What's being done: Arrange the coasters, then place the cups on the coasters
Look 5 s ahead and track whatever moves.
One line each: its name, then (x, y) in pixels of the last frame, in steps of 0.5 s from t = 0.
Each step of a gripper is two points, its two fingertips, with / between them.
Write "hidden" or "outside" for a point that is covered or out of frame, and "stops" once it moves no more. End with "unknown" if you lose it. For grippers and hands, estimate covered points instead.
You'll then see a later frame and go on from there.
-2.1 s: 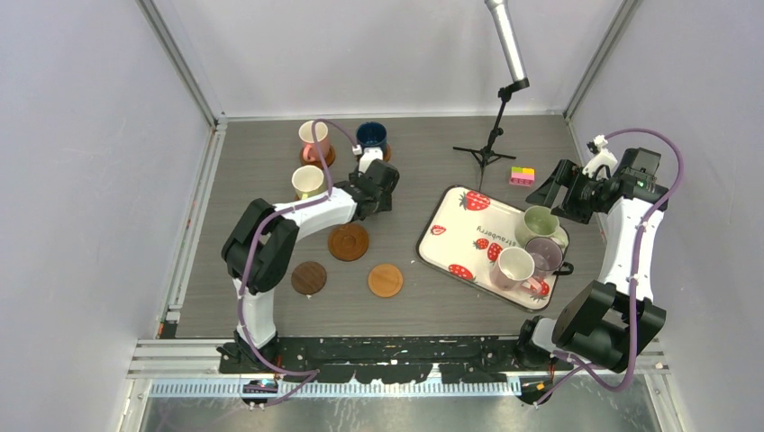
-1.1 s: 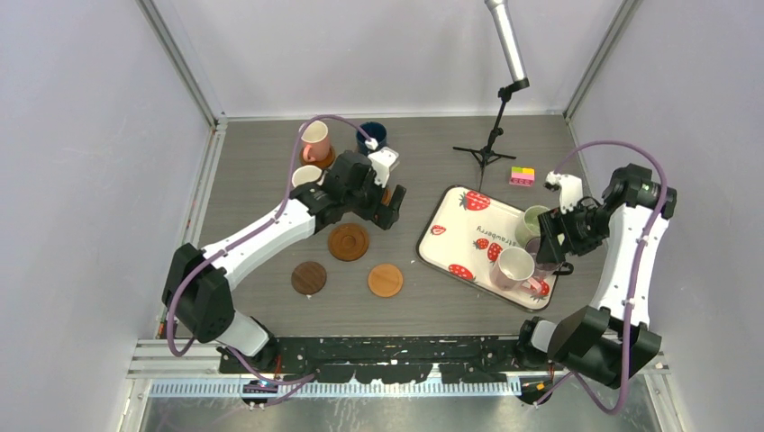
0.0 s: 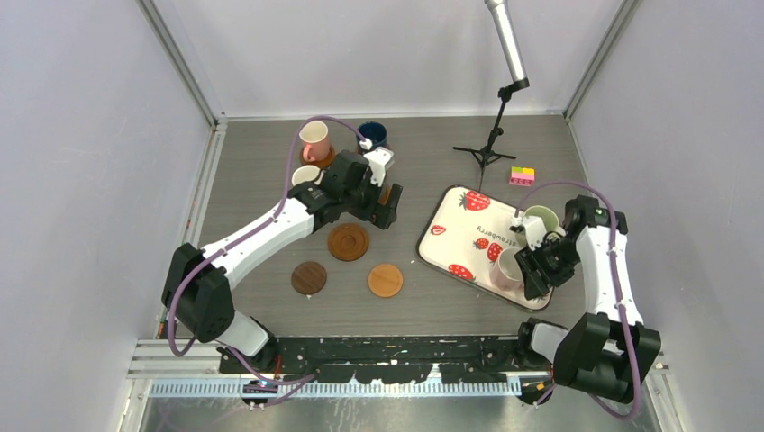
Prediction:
pale pink mug: (507, 270) (503, 264) (499, 258) (493, 243) (453, 218) (398, 210) (365, 212) hidden hidden hidden hidden
robot's left gripper: (365, 201)/(395, 217) (361, 200)/(391, 214) (351, 194)/(382, 207) (339, 191)/(371, 200) (317, 179)/(350, 185) (263, 161)/(302, 157) (238, 164)/(275, 152) (231, 165)/(268, 151) (231, 166)/(267, 150) stops
robot's right gripper: (527, 296)/(540, 287) (522, 287)/(532, 281) (517, 285)/(524, 281) (512, 269)/(516, 267) (477, 240)/(482, 238) (408, 233)/(413, 230) (368, 232)/(374, 231) (351, 248)/(357, 247) (348, 250)/(354, 249) stops

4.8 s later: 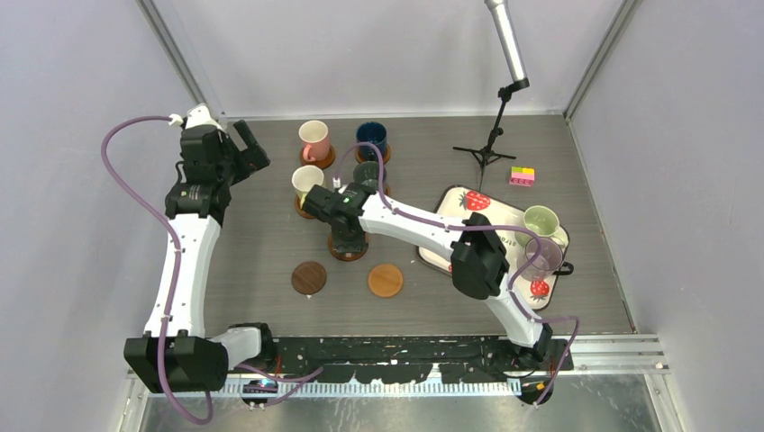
light green mug: (540, 227) (540, 227) (540, 227) (540, 227) (540, 227) (540, 227) (540, 227) (540, 227) (540, 227) (537, 227) (524, 223)
mauve mug with black handle: (541, 258) (541, 258) (541, 258) (541, 258) (541, 258) (541, 258) (541, 258) (541, 258) (541, 258) (535, 260) (521, 264)
robot's left gripper: (228, 169)/(262, 151) (227, 169)/(261, 151) (227, 170)/(260, 151) (228, 170)/(261, 151) (231, 170)/(264, 151) (245, 165)/(279, 155) (294, 150)/(328, 161) (327, 167)/(355, 188) stops
robot's right gripper: (346, 254)/(352, 254) (345, 255)/(351, 255) (343, 255)/(350, 255) (337, 253)/(354, 252) (328, 252)/(358, 251) (335, 244)/(370, 236) (450, 174)/(472, 180) (551, 212)/(573, 207) (568, 245)/(582, 238) (558, 252)/(569, 245) (533, 254)/(540, 248)

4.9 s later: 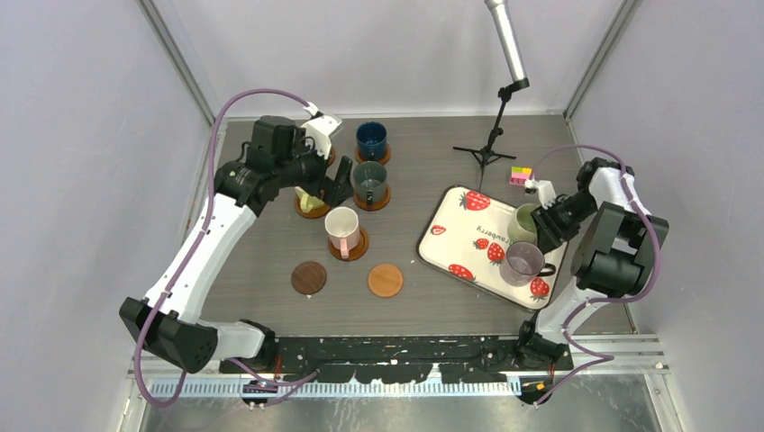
light green mug: (526, 224) (509, 215) (494, 208) (492, 207) (491, 206) (478, 180) (412, 176) (338, 212) (286, 243) (291, 252) (296, 260)
robot's left gripper: (327, 171)/(355, 191) (328, 174)/(357, 192) (328, 173)/(358, 188) (324, 172)/(355, 187) (318, 171)/(350, 185) (296, 167)/(330, 173) (265, 161)/(300, 155) (208, 156)/(241, 136) (199, 160)/(228, 137) (205, 159)/(233, 136) (207, 163)/(235, 140)
robot's right gripper: (538, 253)/(546, 248) (503, 243)/(509, 241) (490, 229)/(505, 229) (491, 227)/(499, 228) (492, 225)/(497, 226) (483, 198)/(488, 198) (424, 197)/(429, 196) (326, 225)/(330, 223) (298, 260)/(303, 257) (302, 268)/(307, 265) (307, 276)/(311, 273)

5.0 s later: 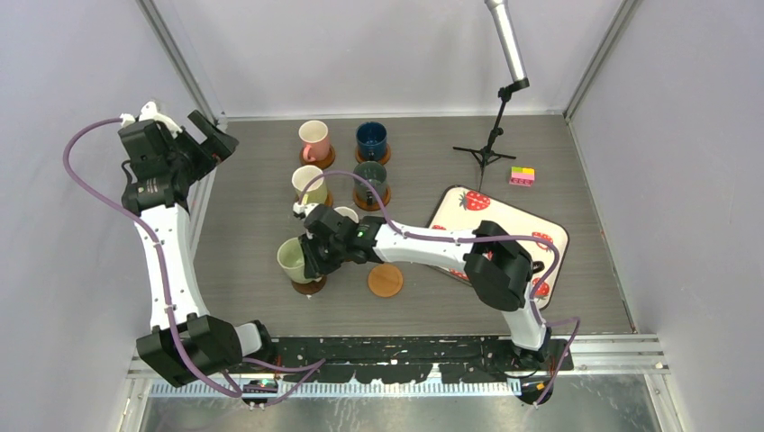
light green mug: (296, 260) (296, 261) (300, 263) (303, 266) (305, 268) (307, 271) stops
robot's left gripper: (207, 163)/(235, 140) (208, 164)/(236, 142) (208, 164)/(236, 142) (208, 164)/(236, 142) (208, 164)/(236, 142) (209, 167)/(237, 145) (218, 167)/(248, 152) (271, 180)/(300, 188) (342, 254)/(343, 263) (350, 271)/(350, 275) (342, 278)/(342, 281)
robot's right gripper: (307, 276)/(311, 273) (307, 279)/(312, 277) (312, 282)/(317, 280) (315, 287)/(319, 284) (321, 290)/(325, 287) (320, 295)/(331, 288) (325, 298)/(344, 280) (365, 242)/(383, 226) (428, 195)/(446, 191) (438, 190)/(457, 189) (439, 191)/(458, 190)

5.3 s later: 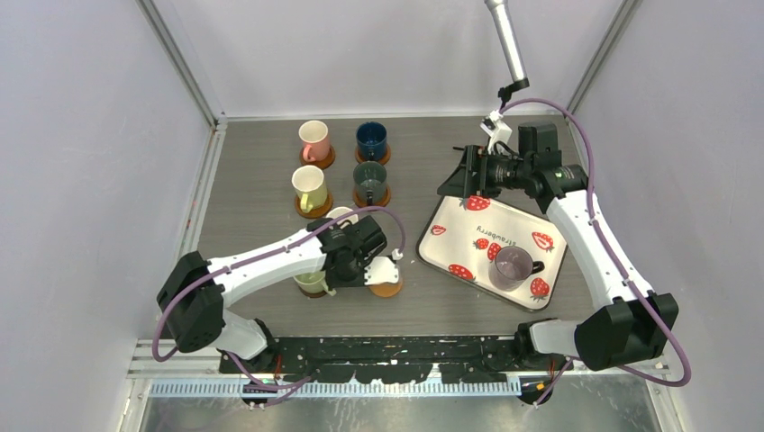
mauve mug with black handle: (511, 268) (511, 268) (511, 268) (511, 268) (511, 268) (511, 268) (511, 268) (510, 267) (510, 265) (507, 266) (496, 251)
robot's left gripper: (339, 282)/(338, 285) (332, 289)/(332, 292) (323, 295)/(322, 298) (318, 293)/(315, 305) (340, 277)/(333, 313) (346, 271)/(343, 308) stops
robot's right gripper: (440, 190)/(458, 190) (440, 192)/(459, 193) (440, 192)/(459, 193) (442, 192)/(461, 193) (487, 203)/(511, 193) (550, 263)/(568, 248) (539, 293)/(550, 271) (532, 292)/(540, 267) (541, 286)/(548, 261) (530, 279)/(535, 257) (519, 281)/(521, 276)

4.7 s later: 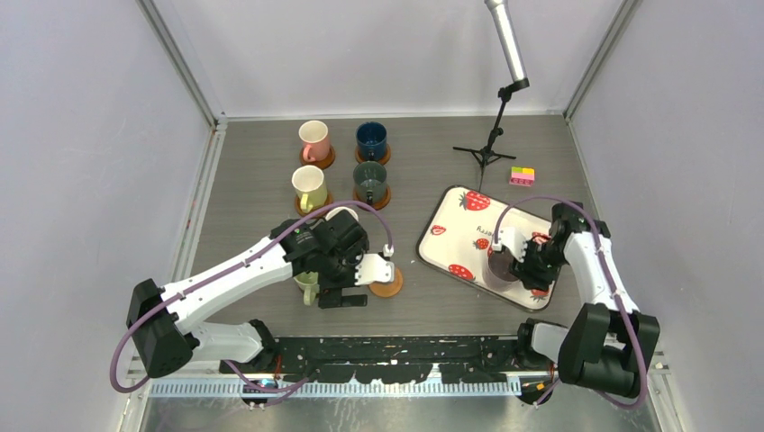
mauve mug with black handle: (504, 267) (489, 237) (458, 224) (408, 243) (383, 261) (384, 269) stops
robot's left gripper: (344, 267)/(342, 305) (341, 258)/(345, 294) (331, 224)/(351, 253) (315, 207)/(342, 226) stops
robot's right gripper: (525, 286)/(529, 271) (510, 270)/(514, 266) (468, 241)/(472, 239) (415, 263)/(420, 260) (403, 279)/(407, 275) (403, 287)/(407, 282) (403, 290)/(407, 286) (397, 299)/(412, 278) (407, 283)/(423, 258) (419, 283)/(434, 262) (410, 287)/(425, 265)

